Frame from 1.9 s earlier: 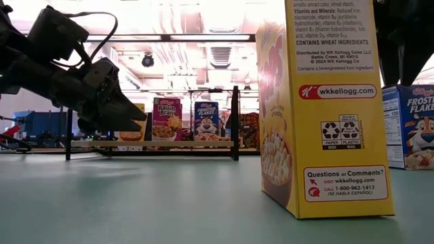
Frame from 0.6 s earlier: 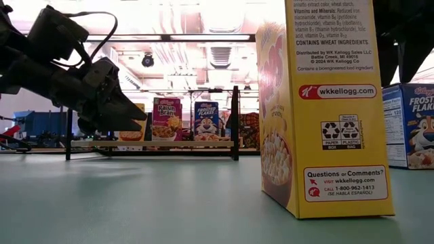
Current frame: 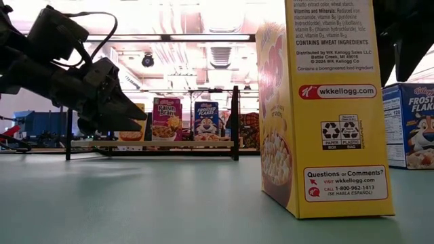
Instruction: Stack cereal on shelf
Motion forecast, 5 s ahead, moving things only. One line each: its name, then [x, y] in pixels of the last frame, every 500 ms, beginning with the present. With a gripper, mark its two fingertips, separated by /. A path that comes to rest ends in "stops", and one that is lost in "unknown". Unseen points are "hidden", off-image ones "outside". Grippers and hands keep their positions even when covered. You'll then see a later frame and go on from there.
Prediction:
blue Frosted Flakes cereal box: [418, 126] [418, 126] [416, 127] [415, 126] [416, 126] [416, 126] [412, 126] [402, 121] [365, 107] [300, 88] [247, 65]
robot's right gripper: [402, 90]/[380, 97] [423, 89]/[392, 99] [424, 102]/[392, 109] [422, 102]/[391, 109] [412, 85]/[382, 96] [411, 99]/[382, 104] [424, 124]/[396, 125] [413, 123]/[399, 124] [360, 82]/[349, 87] [301, 63]/[296, 69] [259, 46]/[259, 53]

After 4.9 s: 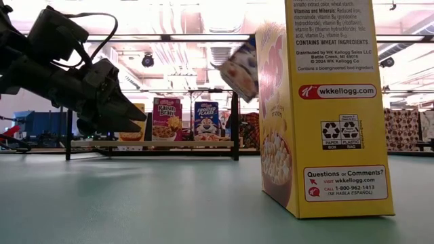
blue Frosted Flakes cereal box: [250, 66] [239, 60] [231, 77] [218, 84] [205, 91] [209, 107] [210, 117] stops
robot's left gripper: [140, 130]/[145, 120] [140, 129]/[145, 120] [138, 133]/[143, 123] [137, 136]/[141, 127] [136, 136]/[140, 126] [147, 124]/[151, 112] [158, 110]/[160, 98] stops
robot's right gripper: [266, 49]/[265, 56] [250, 50]/[251, 56] [234, 68]/[236, 71] [219, 73]/[220, 75] [208, 84]/[209, 84] [211, 102]/[212, 101] [211, 110]/[211, 108] [210, 110]/[210, 108] [211, 110]/[210, 108] [211, 110]/[211, 107] [207, 99]/[208, 97]

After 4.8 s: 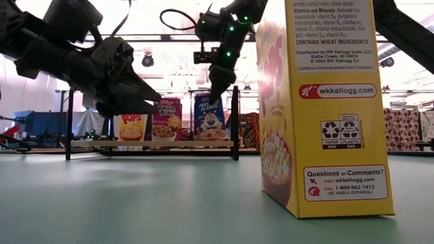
robot's right gripper: [209, 103]/[209, 100] [204, 98]/[205, 97] [198, 103]/[200, 102] [202, 104]/[204, 101] [203, 104]/[205, 102] [203, 104]/[205, 102] [202, 103]/[204, 101] [201, 90]/[205, 87] [222, 78]/[229, 81] [261, 69]/[267, 71] [333, 96]/[328, 93]

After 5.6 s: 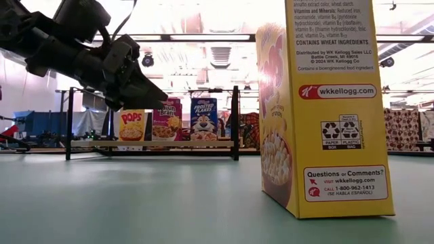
yellow Pops cereal box: hidden hidden hidden hidden hidden hidden [254, 106] [239, 111] [227, 113] [223, 112] [219, 111]
robot's left gripper: [164, 107]/[166, 99] [164, 106]/[166, 99] [164, 106]/[167, 98] [164, 106]/[167, 99] [164, 106]/[167, 99] [164, 106]/[167, 99] [164, 106]/[167, 98] [171, 90]/[171, 80] [176, 89]/[175, 79] [211, 85]/[216, 79] [214, 92]/[223, 84]
robot's right gripper: [335, 121]/[324, 112] [335, 125]/[325, 116] [335, 129]/[324, 122] [334, 130]/[326, 123] [334, 128]/[328, 124] [310, 111]/[311, 113] [269, 88]/[271, 95] [241, 88]/[242, 94] [224, 90]/[224, 94] [222, 87]/[221, 90] [222, 87]/[219, 88]

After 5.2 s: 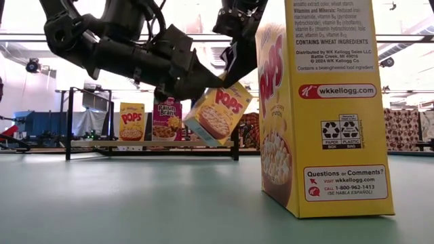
yellow Pops cereal box: [218, 110] [216, 110] [214, 111] [167, 107] [139, 116] [139, 125] [147, 127] [155, 129] [151, 129] [139, 131] [139, 131]
robot's left gripper: [213, 94]/[223, 86] [214, 100]/[223, 92] [213, 102]/[218, 98] [169, 95]/[173, 90] [135, 108]/[140, 105] [136, 117]/[141, 115] [149, 118]/[156, 116] [151, 123]/[157, 121] [146, 124]/[155, 120] [140, 107]/[149, 102] [140, 79]/[148, 72]
robot's right gripper: [219, 85]/[216, 86] [218, 83]/[214, 84] [246, 65]/[240, 72] [269, 65]/[264, 74] [269, 72]/[263, 80] [270, 73]/[264, 80] [266, 71]/[261, 78] [262, 68]/[257, 76] [260, 67]/[255, 75] [257, 65]/[253, 74] [257, 65]/[252, 73]

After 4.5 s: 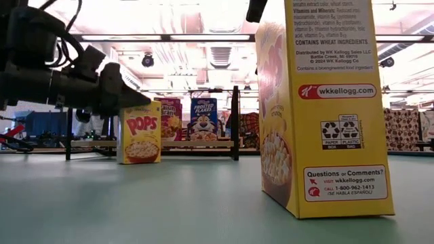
yellow Pops cereal box: [139, 131] [139, 131] [139, 131] [139, 131] [139, 131] [139, 131] [136, 125] [132, 116] [126, 109] [123, 112] [123, 115]
robot's left gripper: [140, 107]/[149, 102] [140, 79]/[148, 72] [156, 77]/[167, 76] [142, 85]/[149, 80] [137, 103]/[145, 100] [132, 113]/[136, 111] [134, 113]/[137, 112] [132, 98]/[133, 97] [123, 92]/[124, 92] [120, 98]/[121, 98] [120, 100]/[121, 101]

